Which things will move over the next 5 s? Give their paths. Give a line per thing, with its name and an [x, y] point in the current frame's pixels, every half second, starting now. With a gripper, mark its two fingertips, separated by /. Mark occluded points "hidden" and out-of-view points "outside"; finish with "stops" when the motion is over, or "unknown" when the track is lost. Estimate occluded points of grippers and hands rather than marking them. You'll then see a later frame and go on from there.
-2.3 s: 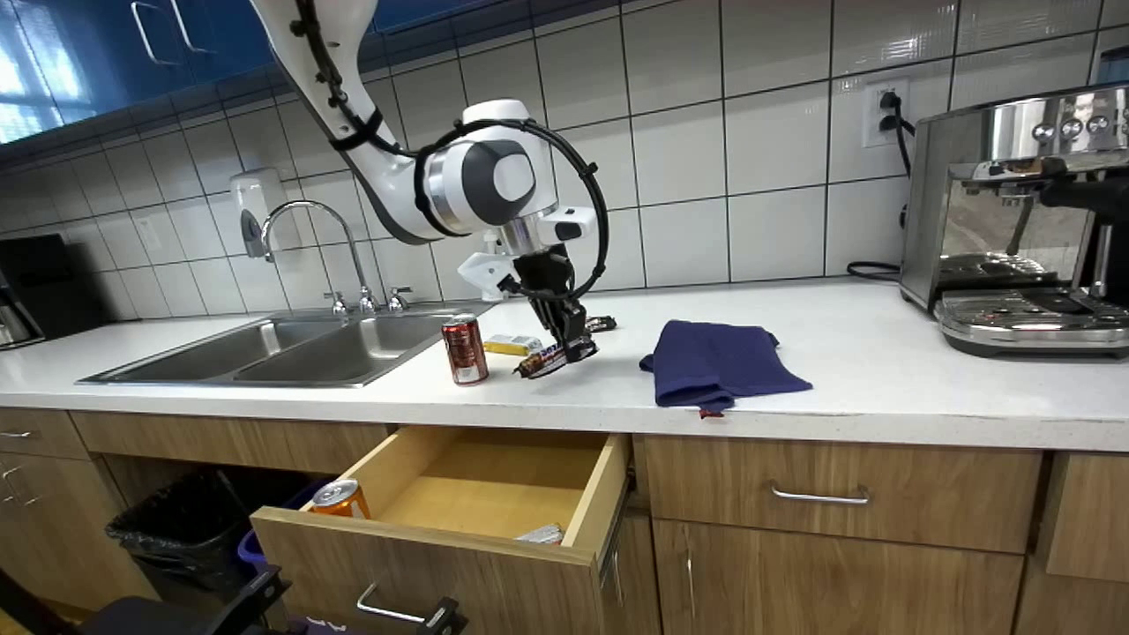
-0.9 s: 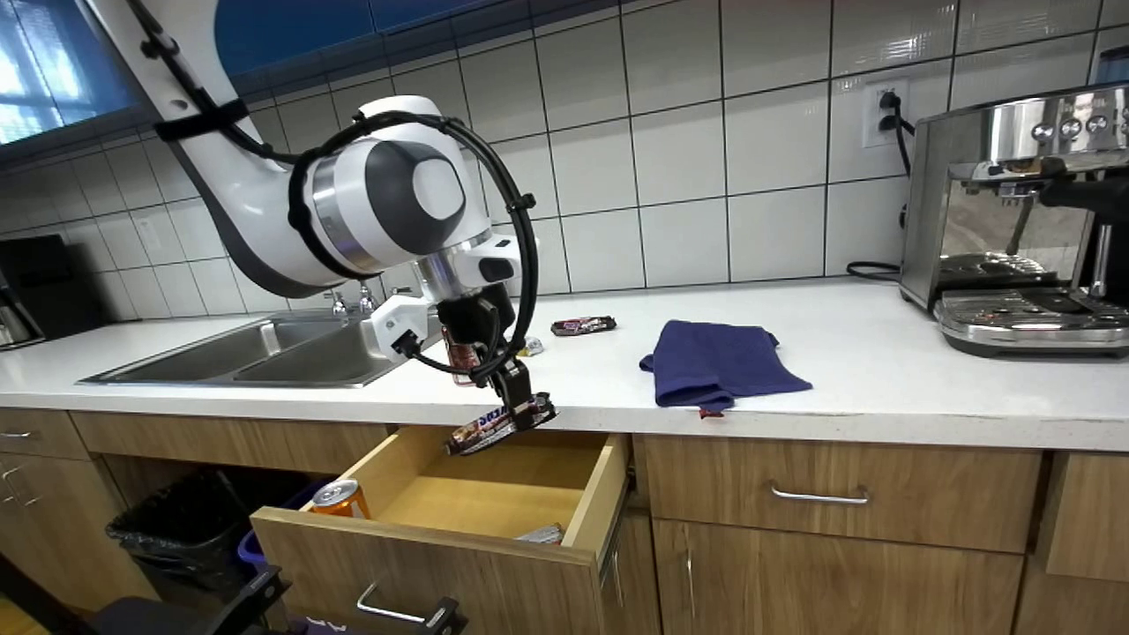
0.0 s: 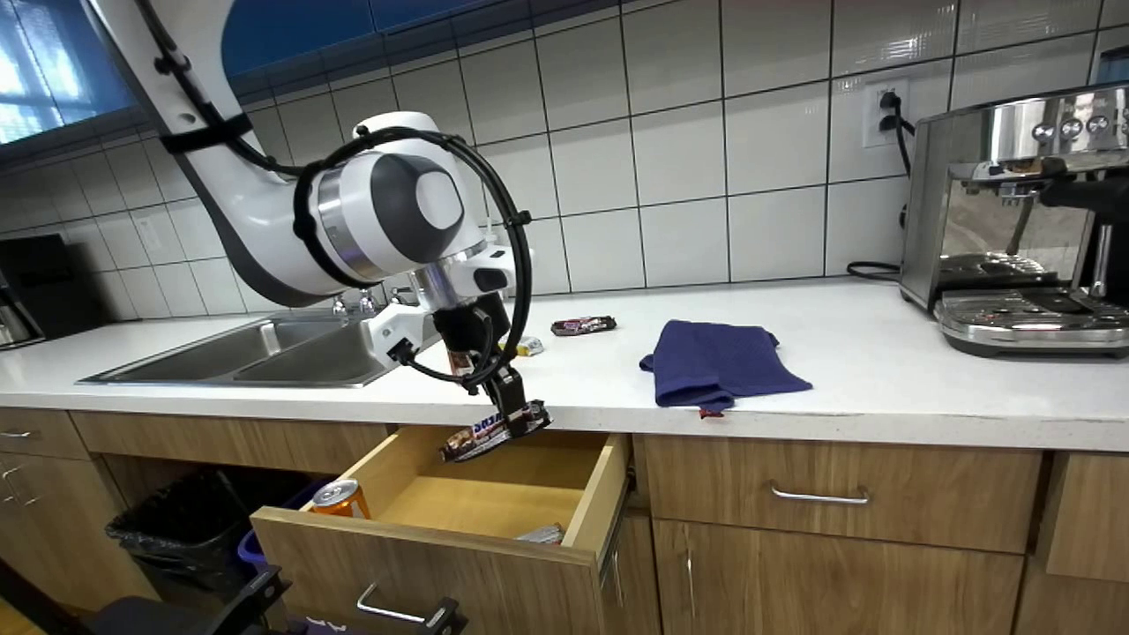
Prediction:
brown Snickers bar: [494, 432] [511, 435] [522, 444] [530, 475] [536, 497] stops
gripper: [519, 432]/[514, 428] [534, 434]/[529, 430] [544, 441]/[537, 435] [553, 442]/[531, 425] [546, 432]/[518, 410] [532, 410]/[504, 388] [534, 379]/[504, 358] [537, 340]/[505, 322] [549, 326]/[517, 313] [570, 324]/[537, 315] [581, 315]/[550, 307]

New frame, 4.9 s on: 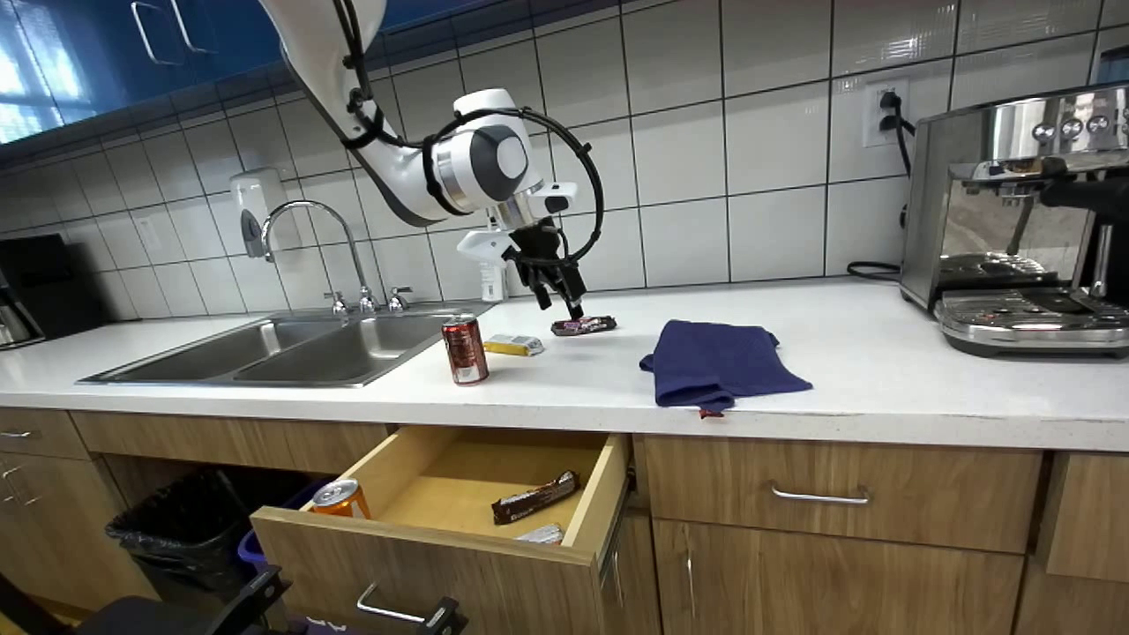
gripper: [579, 318]/[547, 310] [587, 309]/[557, 303] [594, 313]/[566, 308] [597, 317]/[571, 313] [600, 321]/[574, 318] [601, 327]/[576, 324] [603, 332]/[578, 330] [599, 331]/[586, 330] [597, 331]/[592, 331] [597, 329]/[593, 329] [600, 321]/[596, 320]

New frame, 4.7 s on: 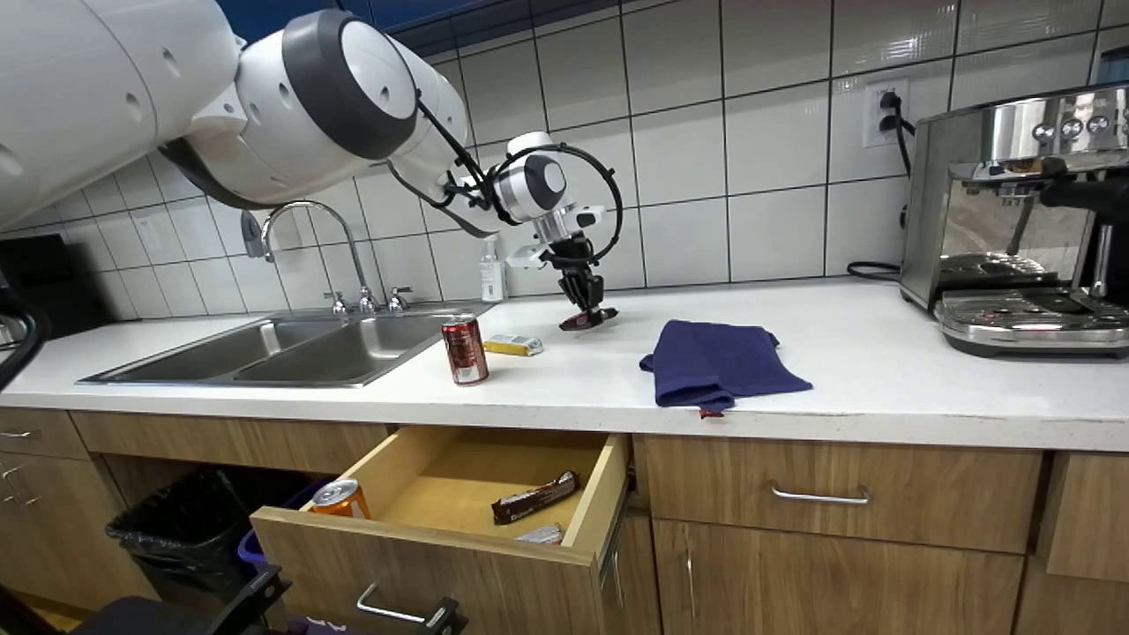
dark purple candy bar: [589, 319] [591, 316] [586, 320] [577, 329] [560, 342] [536, 362] [511, 382] [487, 402] [469, 417] [462, 434] [465, 445]
gripper: [599, 324]/[594, 324] [601, 321]/[596, 320] [597, 325]/[592, 324] [588, 334]/[582, 333] [571, 347]/[565, 346] [550, 367]/[543, 365] [528, 388]/[522, 386] [498, 408]/[491, 406] [479, 423]/[473, 421] [477, 440]/[471, 437] [479, 451]/[473, 448]

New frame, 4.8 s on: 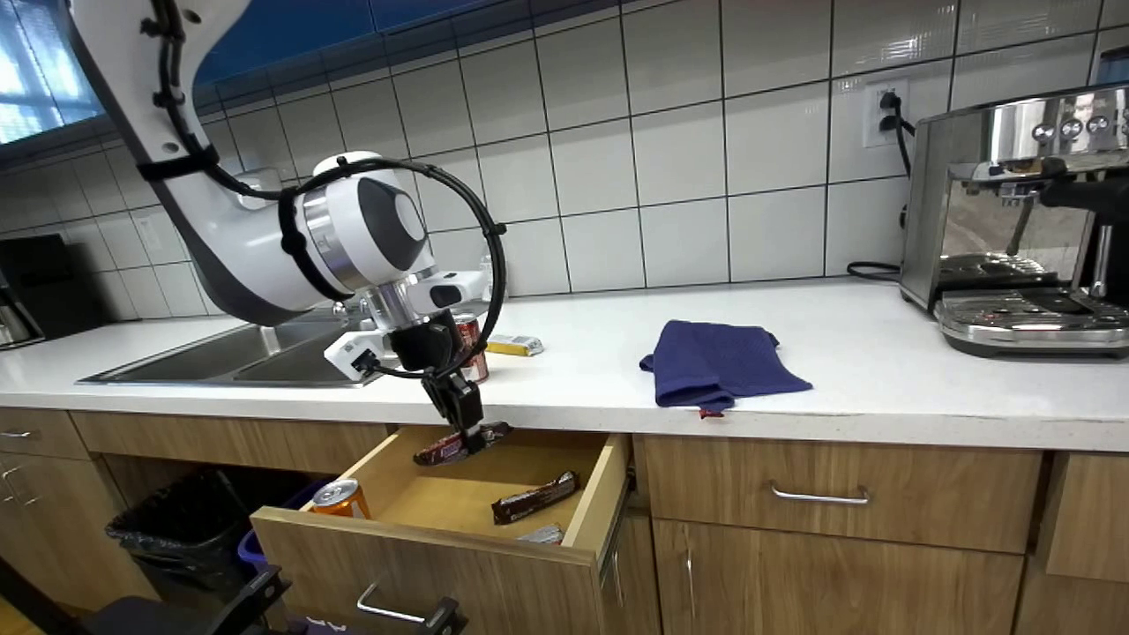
dark purple candy bar: [462, 443] [469, 449] [474, 504] [476, 527] stops
gripper: [477, 448]/[472, 446] [484, 454]/[478, 452] [496, 455]/[478, 447] [502, 443]/[469, 428] [499, 425]/[466, 408] [501, 401]/[465, 386] [520, 381]/[477, 374] [551, 348]/[502, 349] [574, 334]/[521, 344] stops

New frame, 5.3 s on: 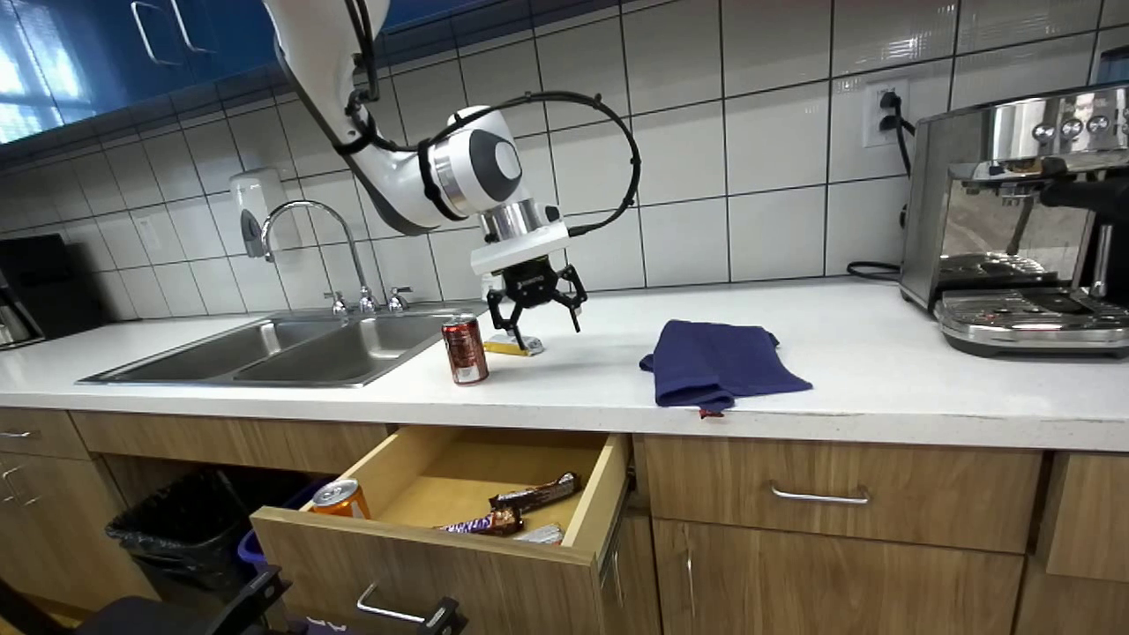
yellow and silver snack bar: [512, 346] [512, 346] [512, 346] [512, 346] [512, 346] [512, 346] [515, 346] [521, 344] [524, 340] [533, 332] [542, 330]
gripper: [576, 331]/[526, 349] [569, 330]/[521, 348] [562, 333]/[515, 350] [554, 337]/[510, 355] [548, 339]/[505, 355] [543, 339]/[501, 356] [540, 341]/[500, 356] [530, 344]/[511, 351] [531, 341]/[513, 348] [540, 333]/[521, 340] [551, 330]/[532, 337]

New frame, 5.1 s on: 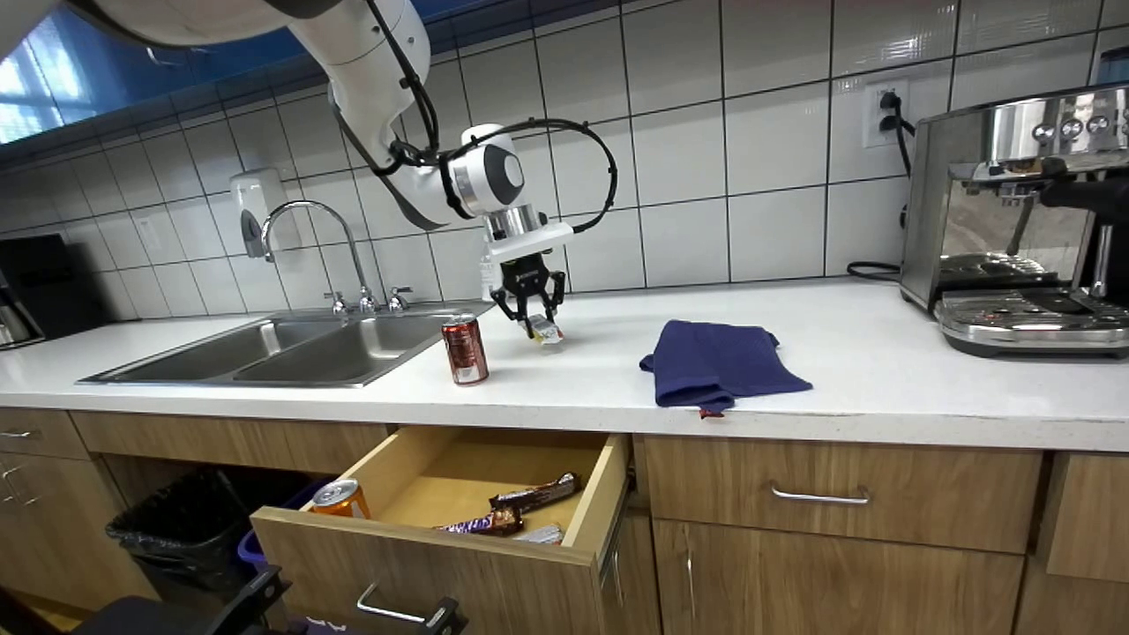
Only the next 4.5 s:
yellow and silver snack bar: [543, 330] [547, 337] [545, 344] [541, 353] [534, 368] [527, 384] [515, 396] [501, 406] [495, 418] [494, 427]
gripper: [552, 330]/[533, 337] [557, 337]/[537, 345] [556, 343]/[534, 350] [553, 351]/[530, 359] [550, 365]/[525, 373] [542, 384]/[517, 394] [531, 395]/[504, 407] [515, 403]/[487, 417] [506, 419]/[478, 433] [505, 424]/[477, 439]

